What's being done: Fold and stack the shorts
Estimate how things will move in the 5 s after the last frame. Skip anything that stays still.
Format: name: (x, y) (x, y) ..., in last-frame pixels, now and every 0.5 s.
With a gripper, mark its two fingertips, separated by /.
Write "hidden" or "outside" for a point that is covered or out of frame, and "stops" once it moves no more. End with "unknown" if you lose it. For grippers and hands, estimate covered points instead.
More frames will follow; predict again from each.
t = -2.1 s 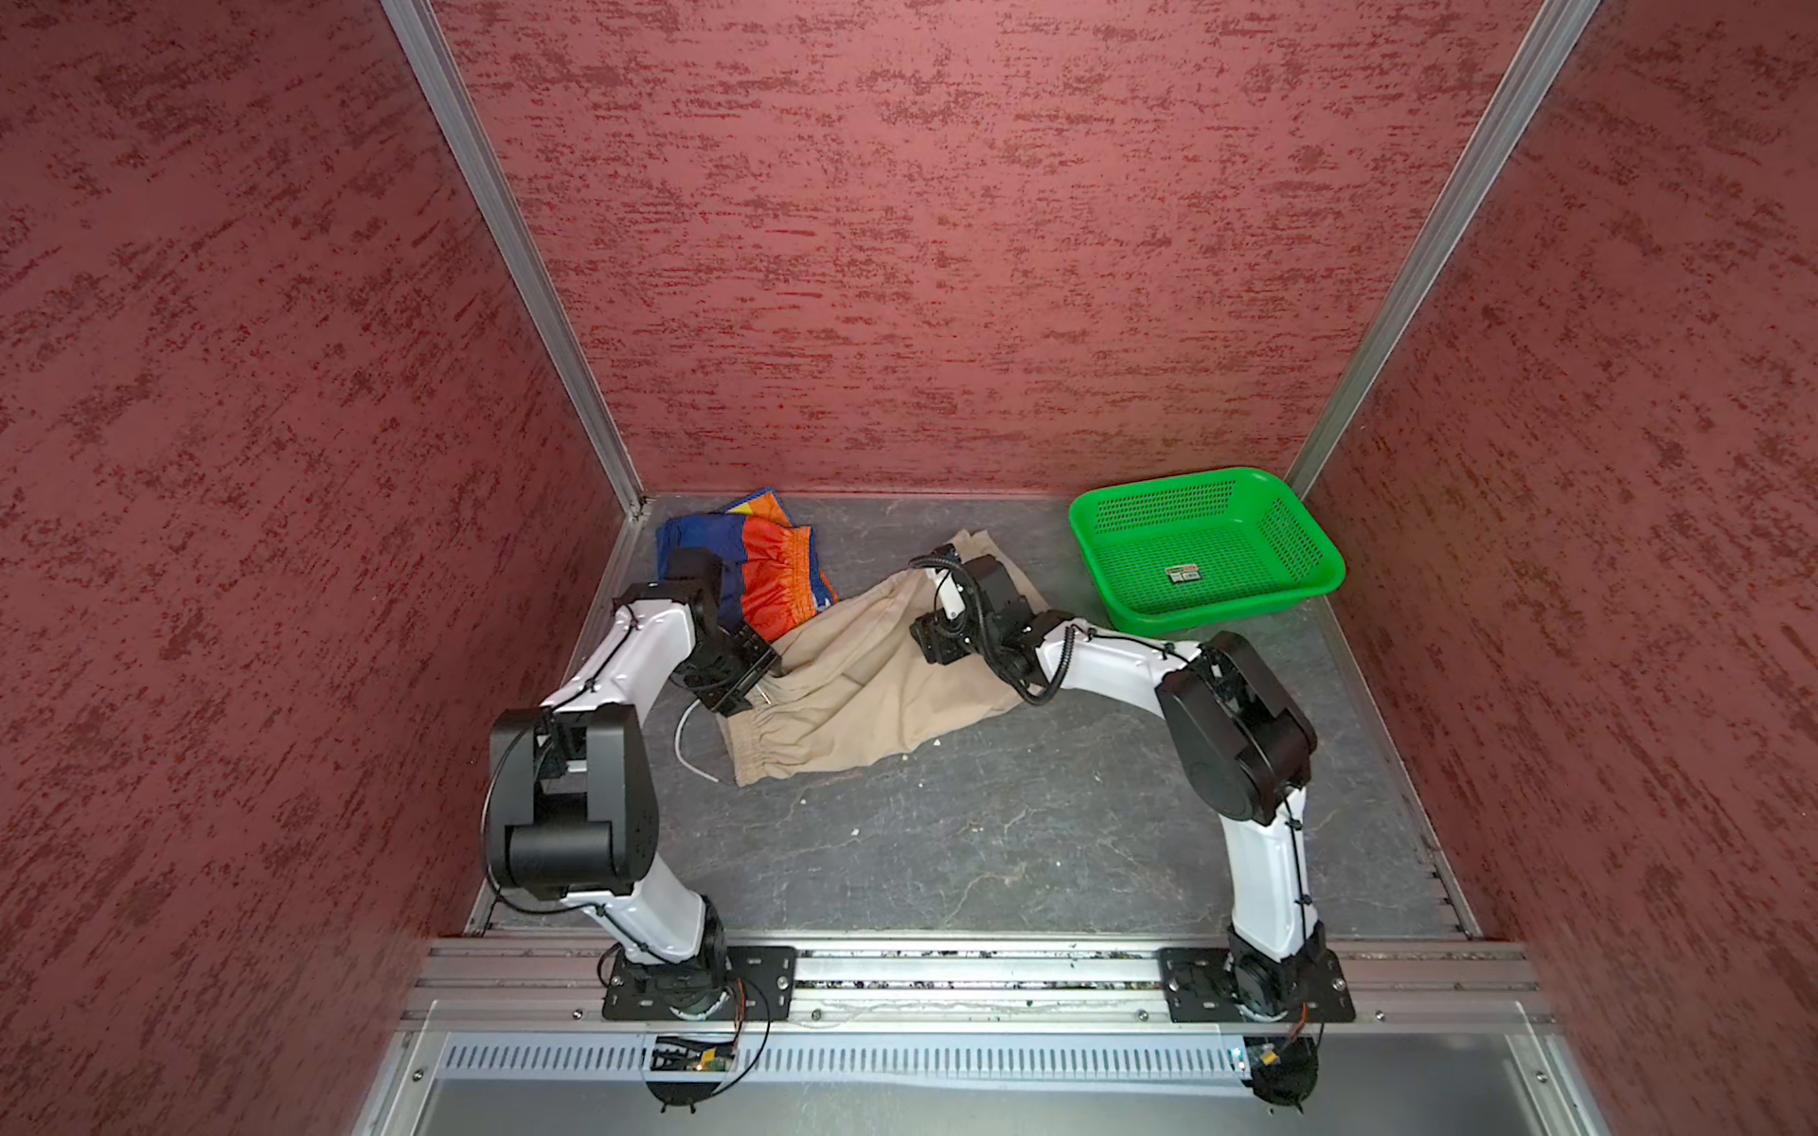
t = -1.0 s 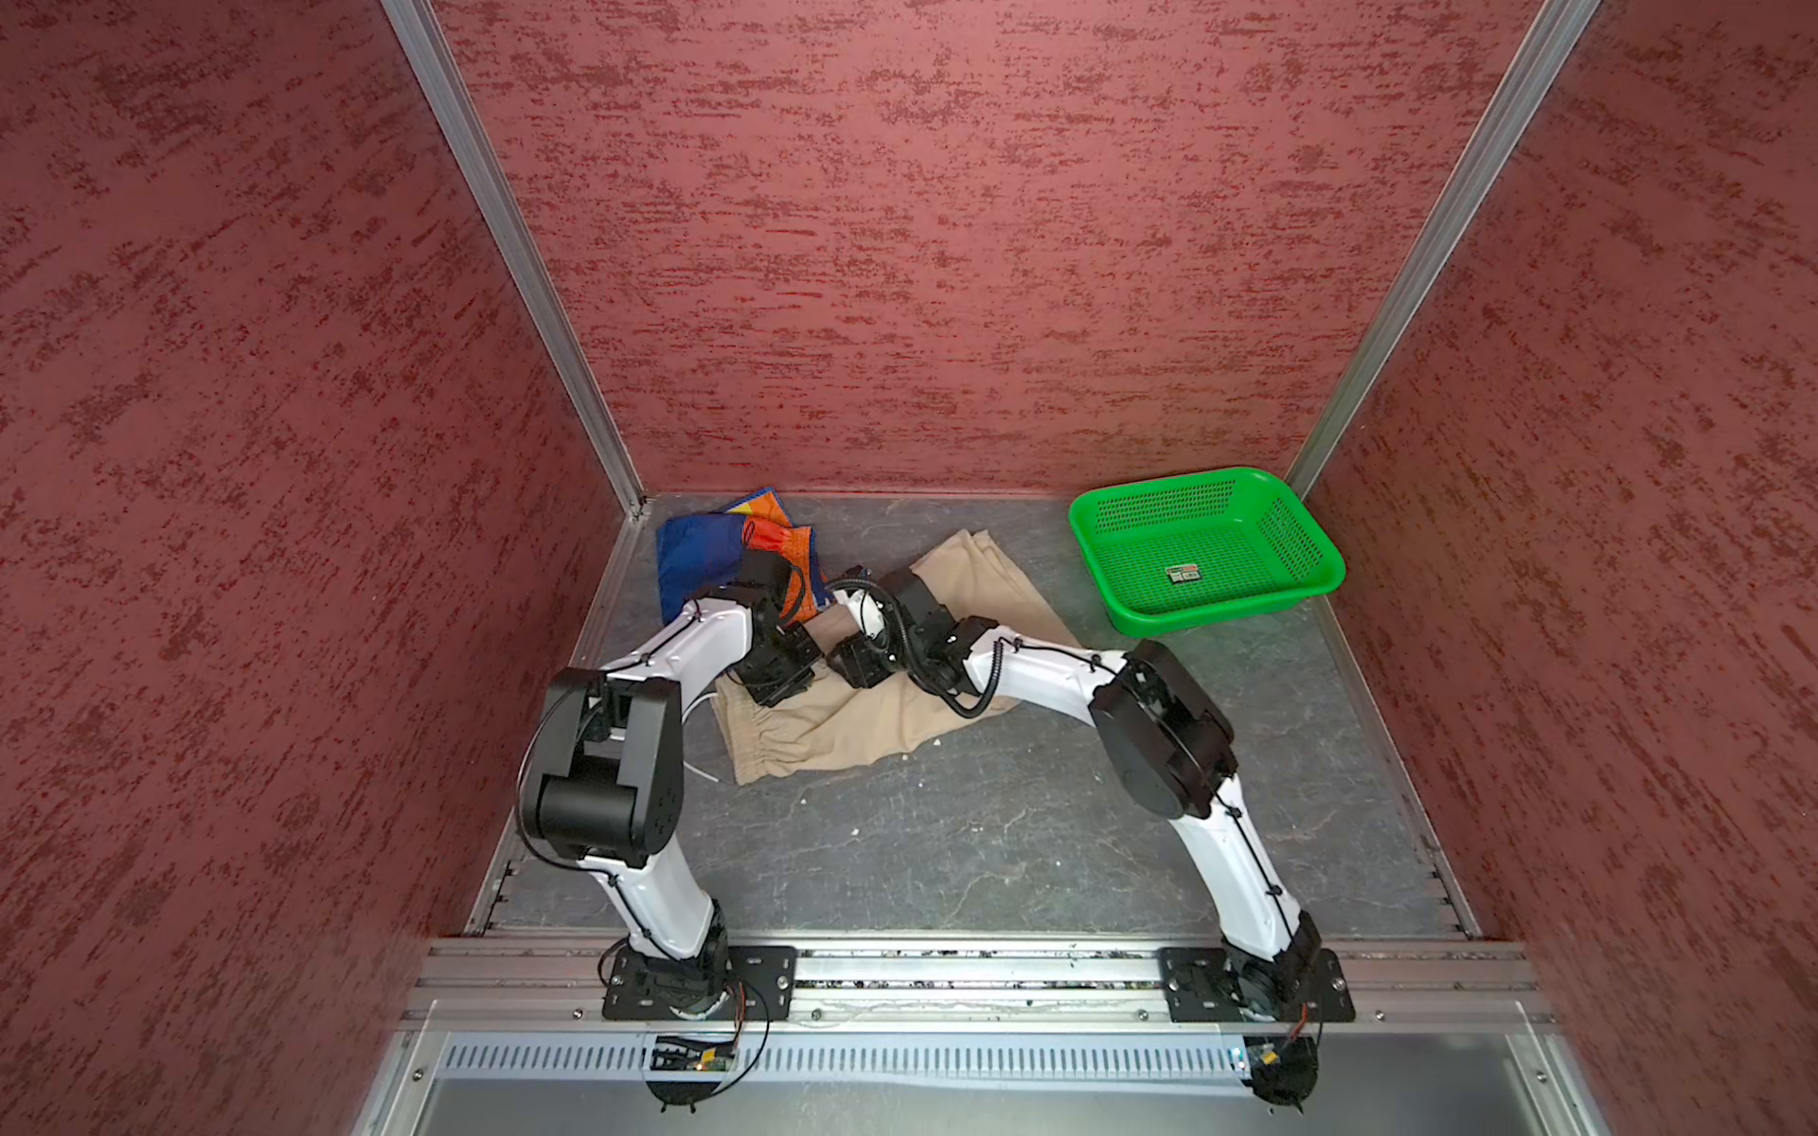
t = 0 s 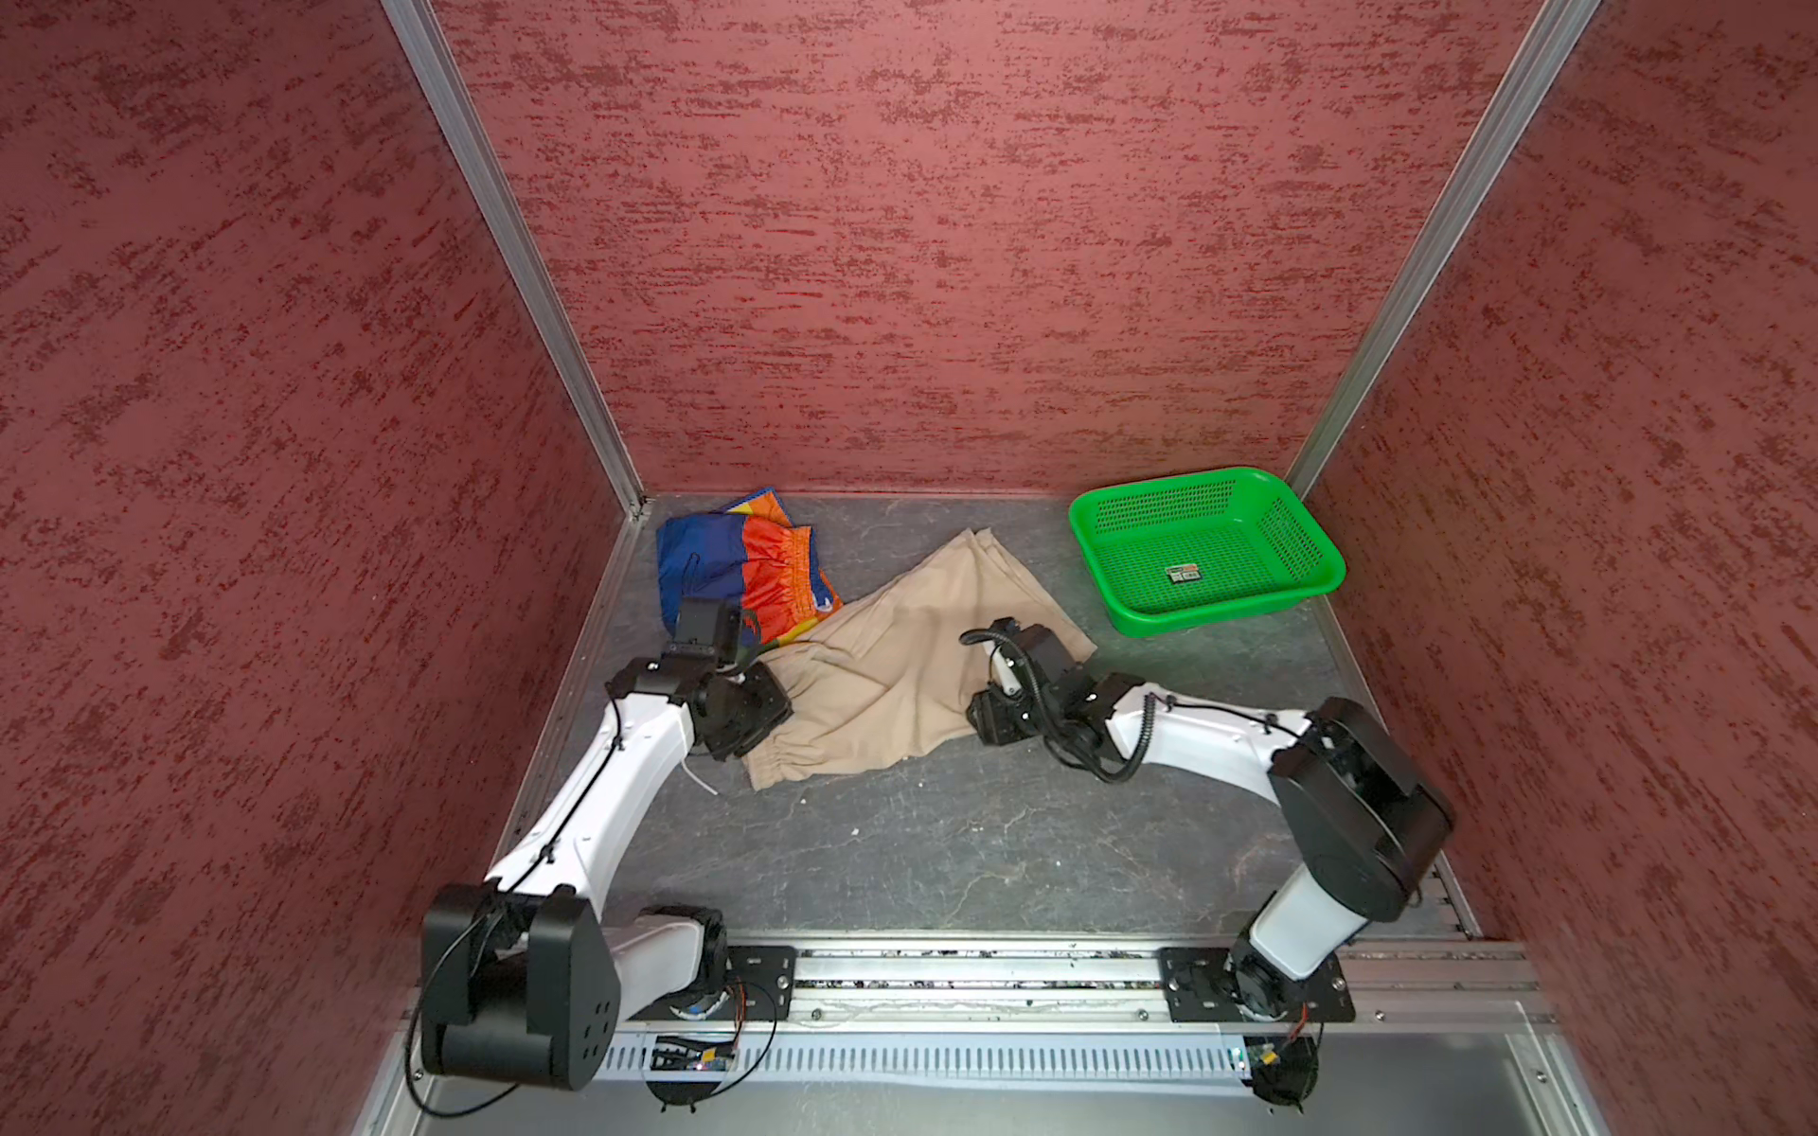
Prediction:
beige shorts: (912, 665) (918, 665) (917, 665) (929, 675) (955, 694) stops
robot's left gripper: (768, 729)/(790, 710) (754, 800)/(788, 772) (768, 792)/(783, 778) (757, 797)/(760, 793) (780, 824)/(797, 810) (749, 764)/(771, 743) (813, 718)/(818, 714) (861, 704)/(865, 701) (837, 681)/(838, 680) (900, 671)/(903, 670) (842, 671)/(842, 671)
robot's right gripper: (969, 716)/(1005, 706) (1051, 669)/(1087, 686) (1058, 650)/(1081, 668) (1087, 679)/(1088, 679) (1124, 695)/(1144, 714) (1070, 641)/(1102, 647) (931, 670)/(931, 670) (902, 656)/(902, 656) (919, 640)/(919, 640) stops

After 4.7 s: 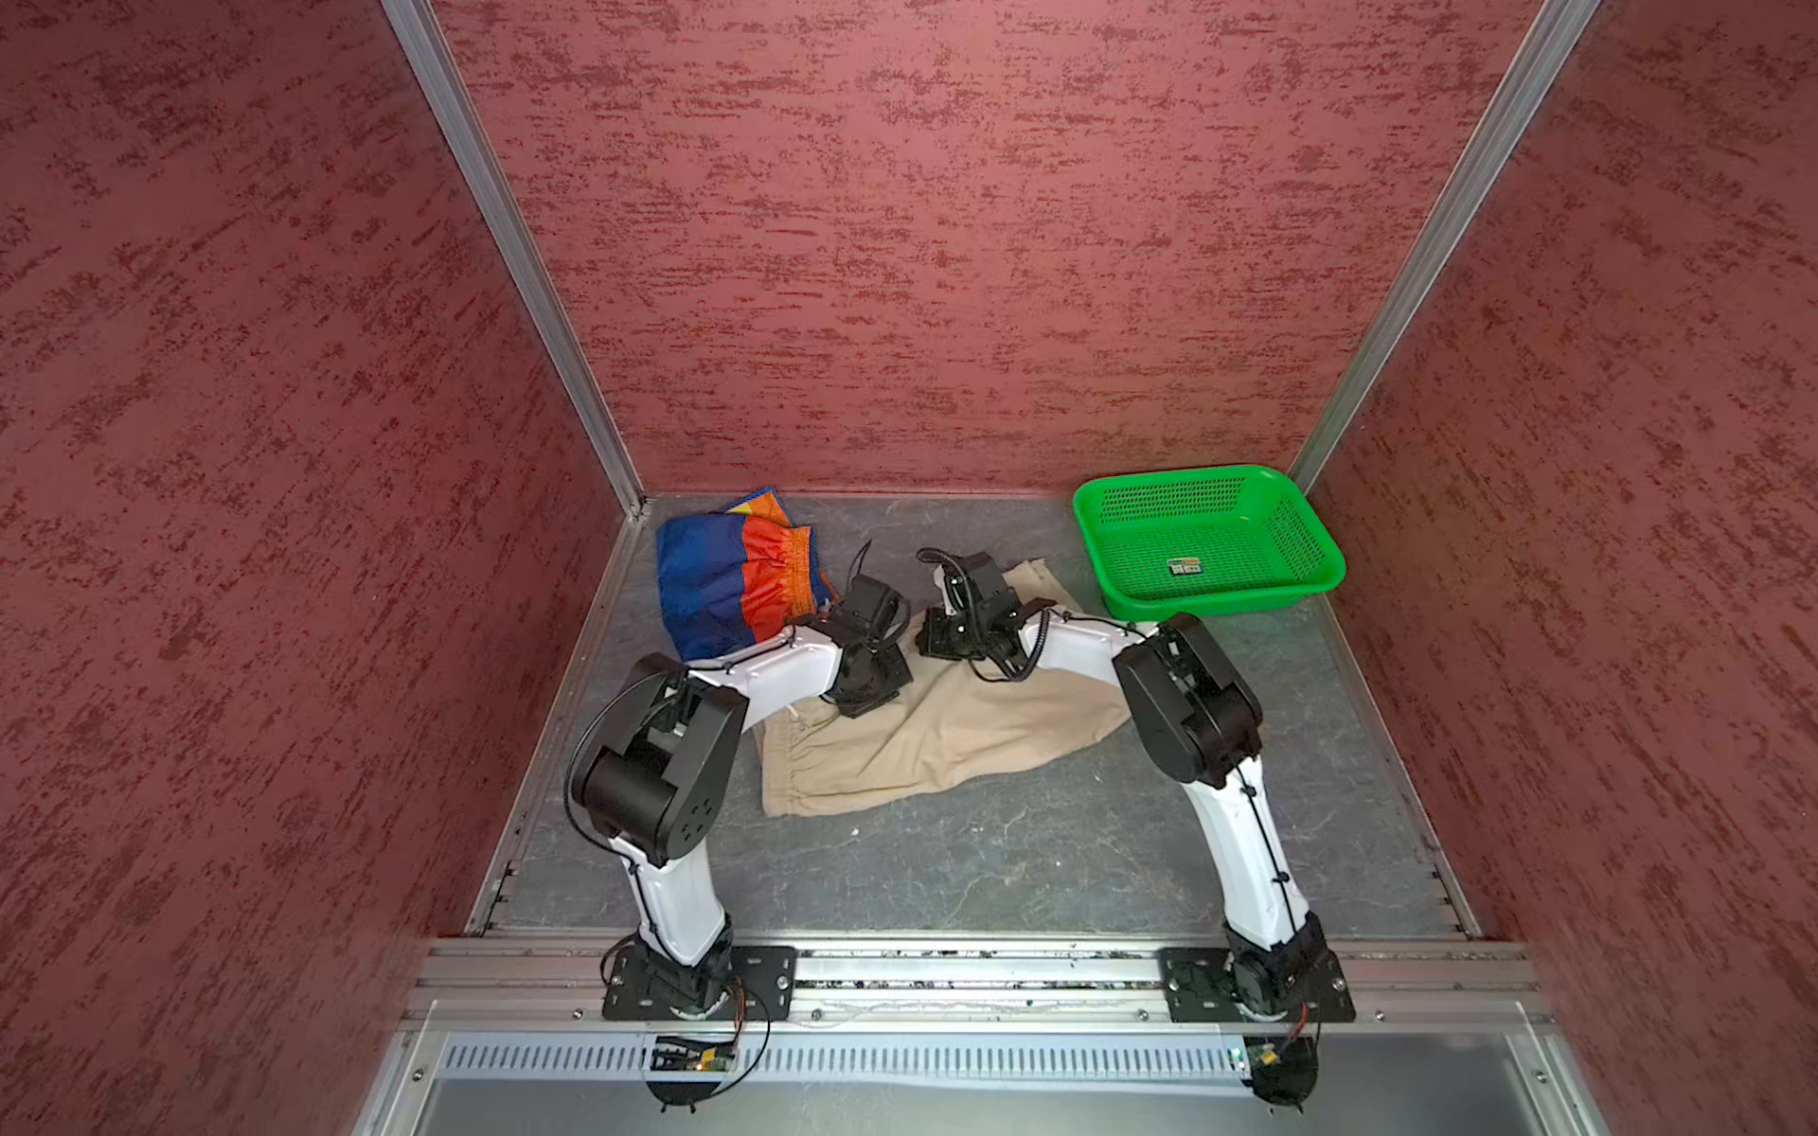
beige shorts: (952, 699) (952, 699) (969, 707) (977, 701) (977, 701) (983, 696) (983, 694) (983, 693) (943, 696) (919, 722) (880, 732)
robot's left gripper: (889, 690)/(890, 690) (815, 681)/(816, 681) (758, 643)/(764, 637) (663, 723)/(696, 658) (684, 746)/(714, 681) (760, 781)/(797, 724) (779, 771)/(816, 715) (811, 747)/(818, 738) (785, 705)/(791, 701) (756, 682)/(766, 676) (730, 661)/(743, 656)
robot's right gripper: (920, 639)/(920, 639) (921, 638)/(921, 638) (922, 644)/(946, 643) (793, 788)/(828, 724) (803, 808)/(817, 771) (825, 780)/(825, 779) (834, 777)/(834, 776) (824, 762)/(832, 754) (883, 683)/(883, 683) (834, 750)/(834, 750) (902, 700)/(902, 700)

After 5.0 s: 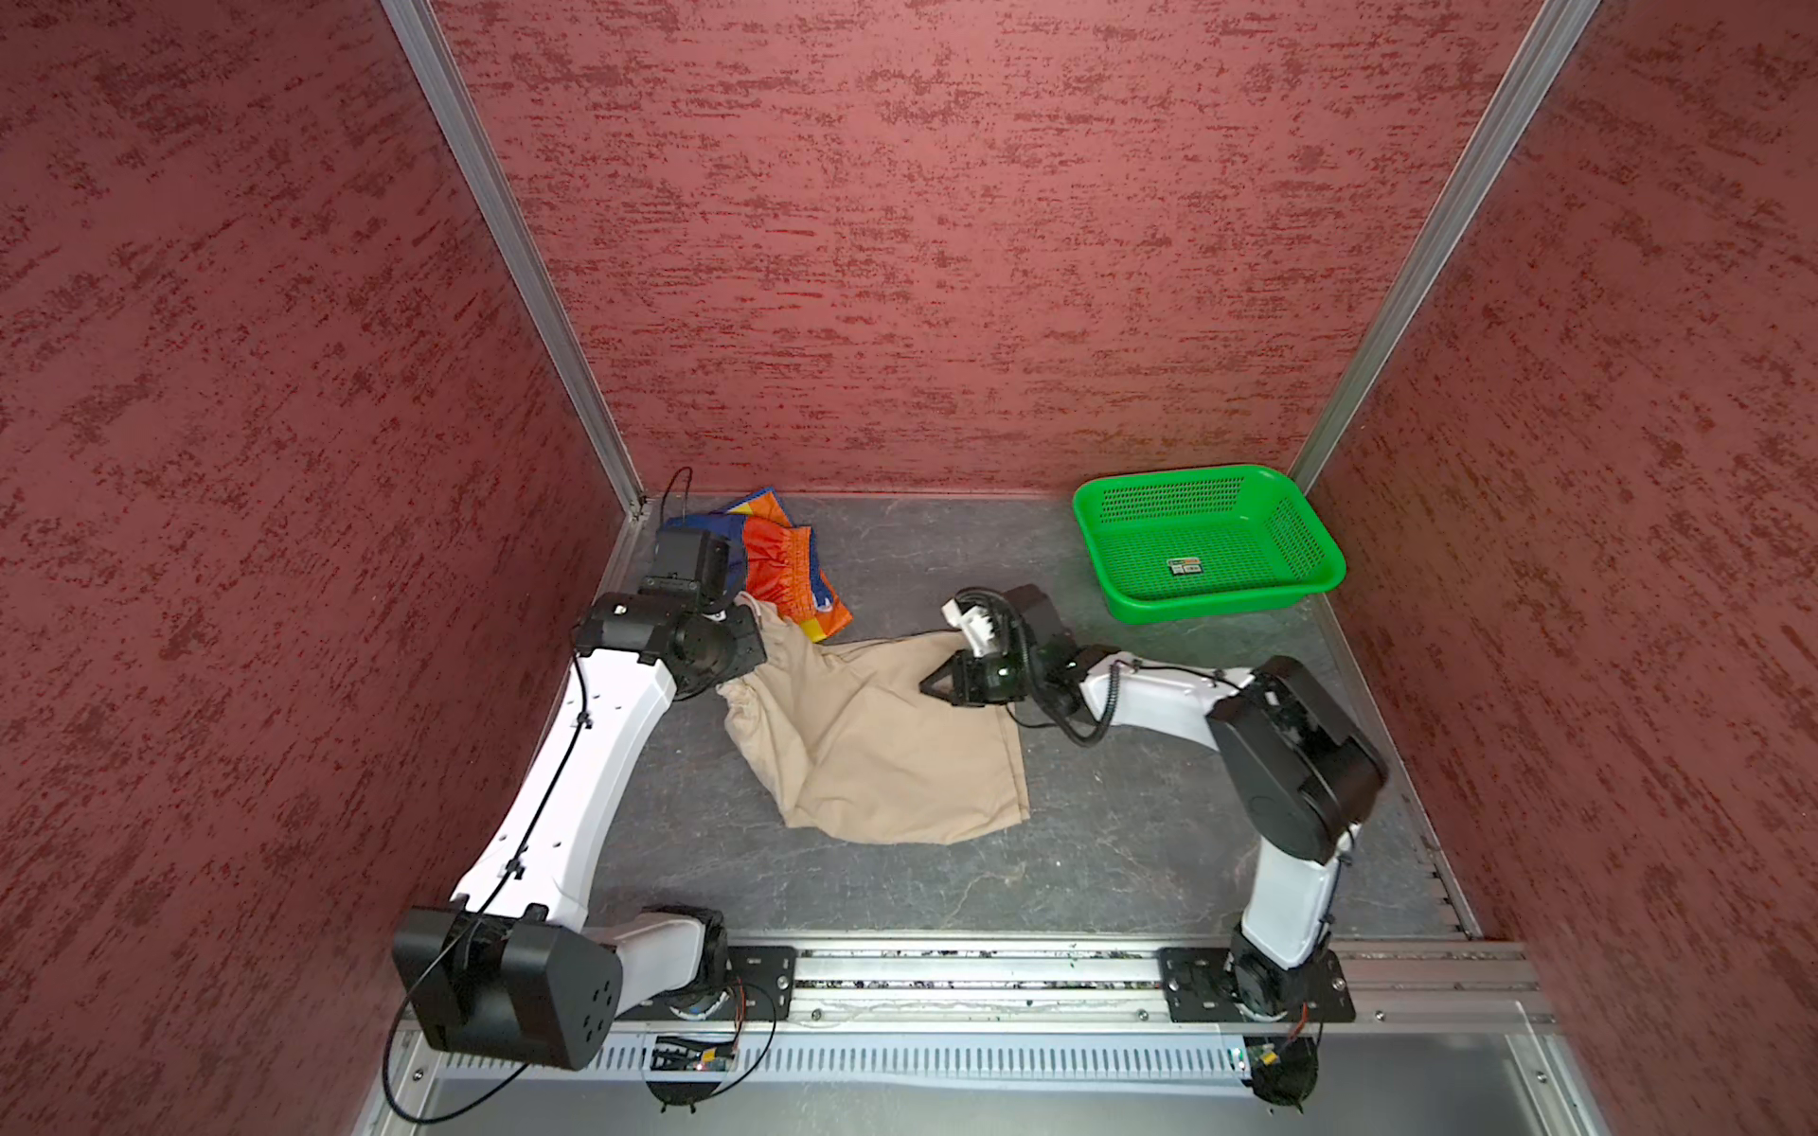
beige shorts: (878, 733) (883, 730) (893, 732) (897, 733) (898, 733) (898, 733) (916, 715) (940, 641) (888, 573) (813, 559) (781, 596)
robot's left gripper: (728, 659)/(741, 654) (756, 637)/(770, 634) (854, 651)/(873, 647) (910, 676)/(978, 660) (843, 664)/(907, 634) (785, 761)/(825, 731) (822, 746)/(829, 741) (890, 598)/(892, 598) (845, 532)/(847, 531) (767, 508)/(769, 507) (648, 662)/(690, 606)
robot's right gripper: (916, 692)/(916, 692) (992, 729)/(992, 730) (986, 732)/(986, 732) (982, 732)/(982, 732) (1033, 727)/(1033, 727) (1058, 684)/(1061, 684) stops

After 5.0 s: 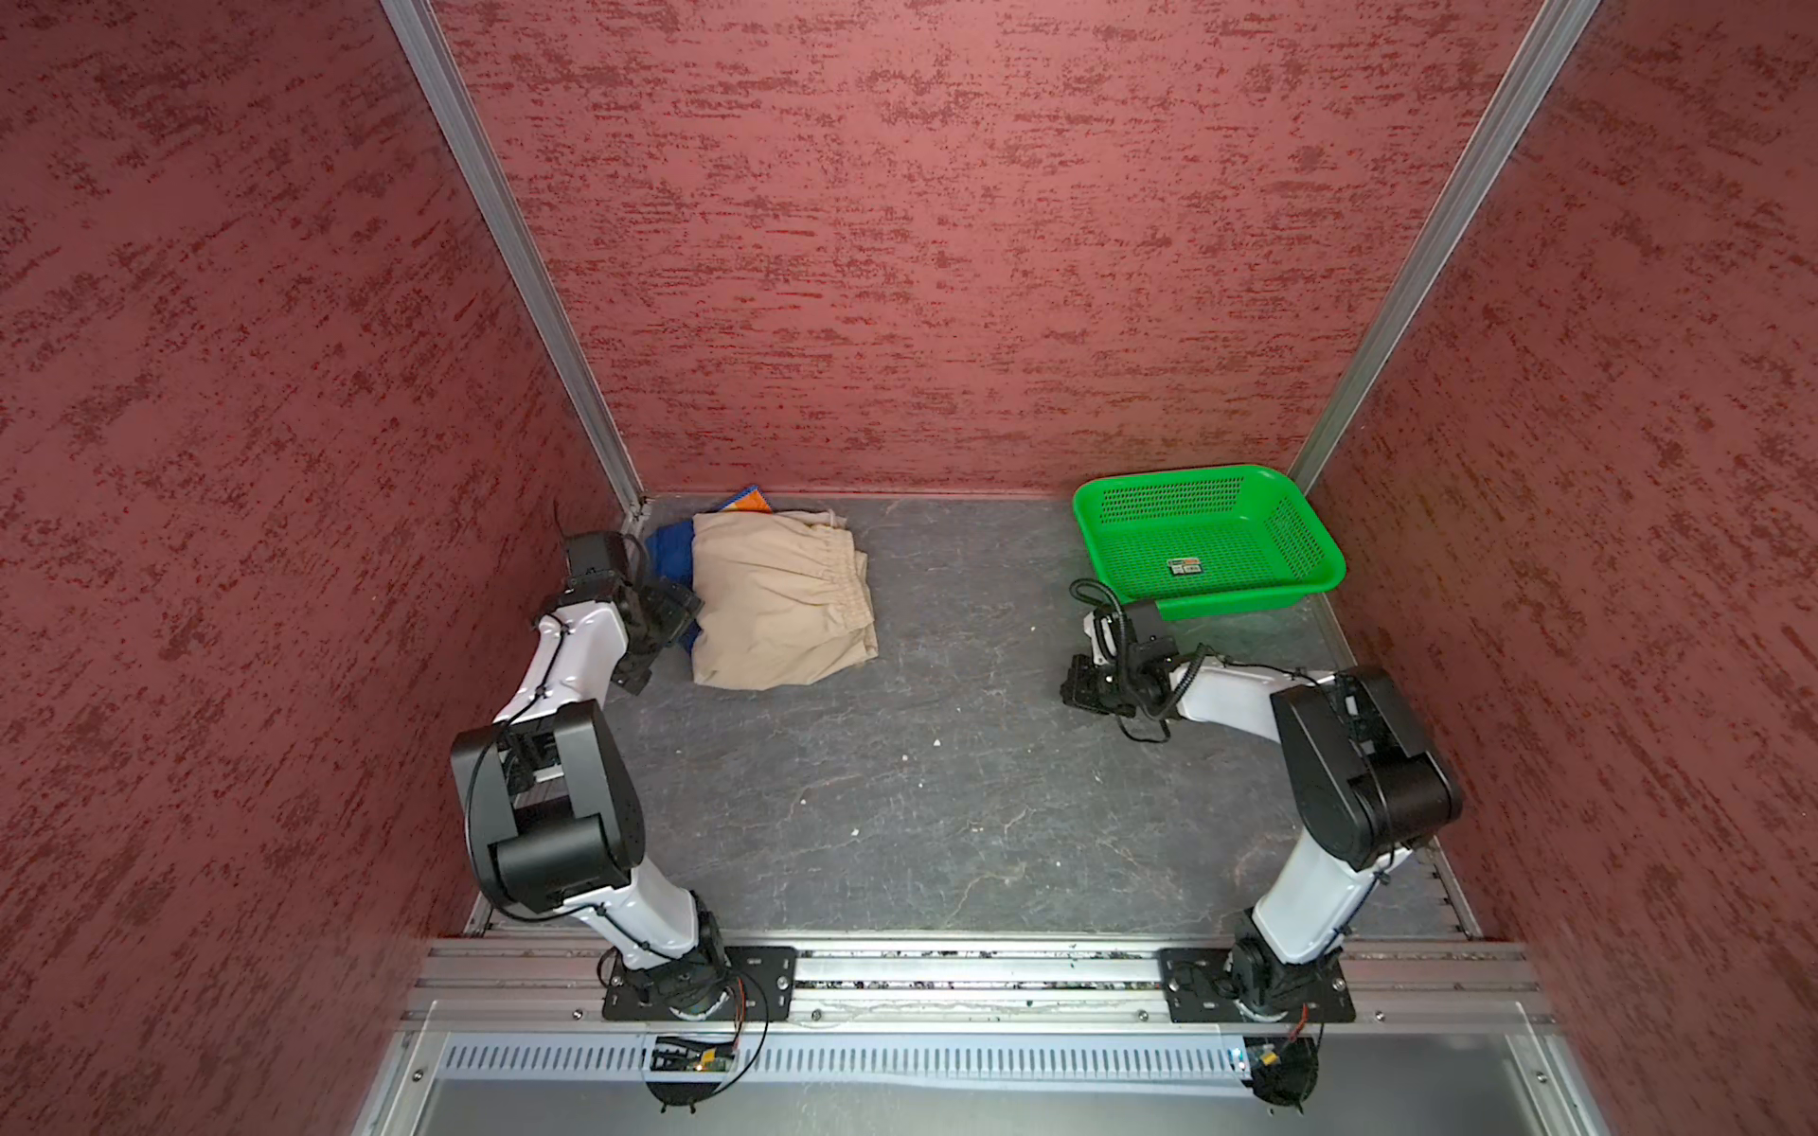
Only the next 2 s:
robot's left gripper: (651, 666)/(693, 610) (715, 579)/(776, 542) (652, 621)/(722, 585) (680, 667)/(750, 649) (689, 648)/(755, 634)
robot's right gripper: (1063, 691)/(1063, 691) (1070, 677)/(1077, 679) (1159, 617)/(1231, 627) (1178, 678)/(1251, 691) (1214, 638)/(1286, 659)

